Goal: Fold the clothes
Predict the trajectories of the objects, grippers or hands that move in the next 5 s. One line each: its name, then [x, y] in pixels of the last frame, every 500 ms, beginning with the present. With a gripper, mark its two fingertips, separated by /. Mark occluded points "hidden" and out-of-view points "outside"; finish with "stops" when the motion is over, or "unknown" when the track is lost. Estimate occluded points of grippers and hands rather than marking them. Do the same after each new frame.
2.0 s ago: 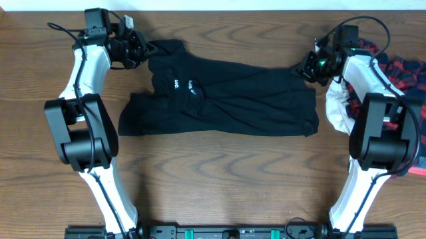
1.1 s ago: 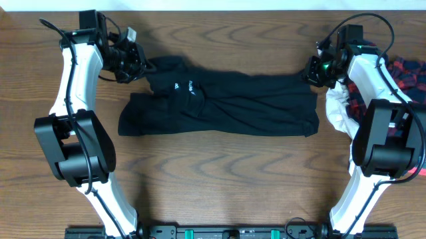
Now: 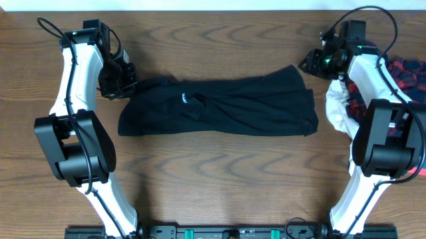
black shirt: [222, 106] [222, 106] [222, 106] [222, 106] [222, 106] [223, 106] [224, 104] [218, 109] [214, 112] stops
robot's left gripper: [136, 94]/[137, 94] [135, 94]/[136, 94] [135, 94]/[136, 94] [135, 94]/[136, 94] [135, 94]/[136, 94] [135, 94]/[136, 94] [135, 95]/[136, 95] [135, 99]/[136, 98] [134, 104]/[134, 104] stops
robot's right gripper: [301, 63]/[310, 66] [284, 52]/[298, 53] [285, 60]/[299, 62] [283, 64]/[296, 66] [288, 67]/[289, 68] [290, 71]/[290, 71] [299, 67]/[299, 67] [306, 92]/[306, 92] [307, 110]/[308, 110] [310, 110]/[313, 110] [285, 107]/[288, 107]

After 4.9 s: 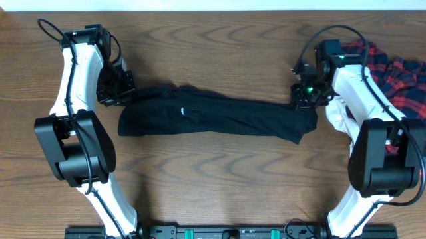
black shirt: [214, 115] [214, 115] [214, 115] [214, 115] [214, 115] [214, 113] [215, 112] [215, 112] [215, 112] [216, 112] [223, 109]
robot's right gripper: [289, 106]/[291, 106] [279, 113]/[288, 112] [290, 114]/[300, 113] [290, 115]/[304, 114] [293, 120]/[299, 120] [299, 113]/[299, 113] [302, 110]/[304, 110] [301, 109]/[308, 110] [302, 107]/[308, 108] [305, 107]/[305, 107] [307, 78]/[307, 78]

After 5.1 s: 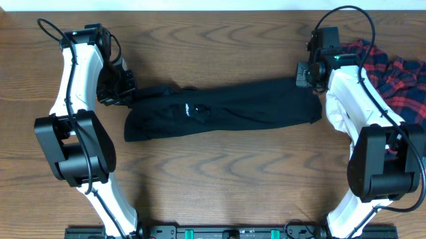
black shirt: [224, 108] [231, 103] [231, 103] [232, 102] [230, 96] [228, 91] [227, 89] [227, 93] [229, 98] stops
robot's left gripper: [132, 104]/[132, 103] [132, 103]/[133, 103] [132, 103]/[133, 103] [133, 103]/[134, 103] [132, 87]/[132, 87] [130, 61]/[131, 61] [129, 42]/[130, 42] [135, 75]/[135, 75] [137, 91]/[137, 91] [146, 109]/[147, 108] [142, 110]/[143, 110]
robot's right gripper: [308, 77]/[308, 77] [314, 57]/[314, 57] [315, 58]/[315, 58] [325, 52]/[325, 52] [318, 41]/[318, 41] [317, 36]/[317, 36] [318, 32]/[318, 32] [315, 58]/[315, 58] [315, 83]/[315, 83] [313, 97]/[319, 97] [315, 103]/[317, 103]

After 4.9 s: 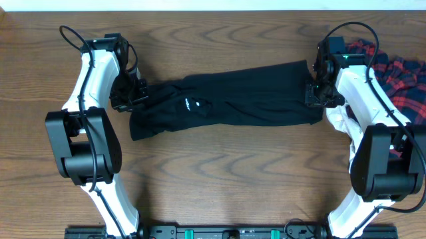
robot's left gripper: [143, 111]/[144, 111] [140, 102]/[141, 102] [128, 73]/[136, 71] [131, 53]/[141, 51] [143, 61]/[153, 59] [142, 71]/[157, 69] [147, 81]/[160, 78] [155, 85]/[169, 84] [160, 88]/[161, 88] [161, 103]/[162, 103] [166, 79]/[167, 79]
robot's right gripper: [312, 103]/[321, 103] [311, 92]/[311, 92] [292, 76]/[292, 76] [291, 84]/[291, 84] [290, 98]/[290, 98] stops

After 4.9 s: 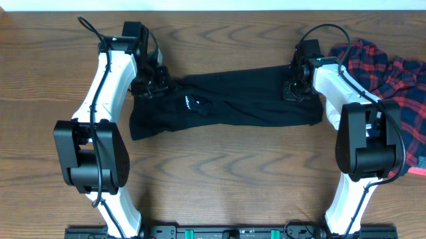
robot's left gripper: [165, 89]/[166, 89] [182, 87]/[183, 87] [183, 112]/[184, 112] [180, 88]/[181, 88] [166, 89]/[167, 89] [155, 114]/[156, 114] [140, 108]/[141, 108] [137, 104]/[137, 104] [134, 104]/[141, 100] [94, 91]/[112, 80] [125, 114]/[139, 102]
robot's right gripper: [290, 98]/[290, 98] [290, 98]/[290, 98] [291, 99]/[291, 99] [291, 99]/[291, 99] [291, 99]/[291, 99] [291, 99]/[291, 99] [290, 100]/[291, 100] [288, 110]/[288, 110] stops

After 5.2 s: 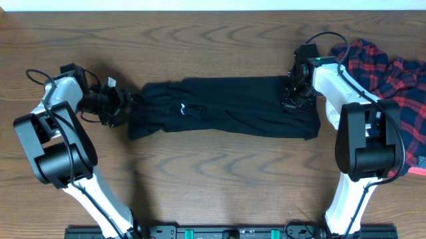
black shirt: [225, 106] [227, 106] [228, 106] [230, 106] [231, 105] [230, 105] [204, 98] [185, 98] [167, 97] [159, 96] [155, 95]
robot's left gripper: [132, 117]/[144, 105] [137, 116]/[147, 103] [125, 112]/[134, 98] [146, 115]/[155, 101] [153, 112]/[158, 105] [149, 106]/[149, 105] [122, 82]/[122, 82] [110, 82]/[110, 81] [83, 88]/[83, 88] [65, 90]/[65, 89] [70, 81]/[70, 81]
robot's right gripper: [286, 109]/[288, 109] [286, 109]/[288, 109] [286, 109]/[288, 109] [286, 108]/[288, 109] [286, 108]/[288, 109] [286, 108]/[288, 109] [285, 101]/[287, 102] [292, 84]/[294, 84] [293, 88]/[294, 88] stops

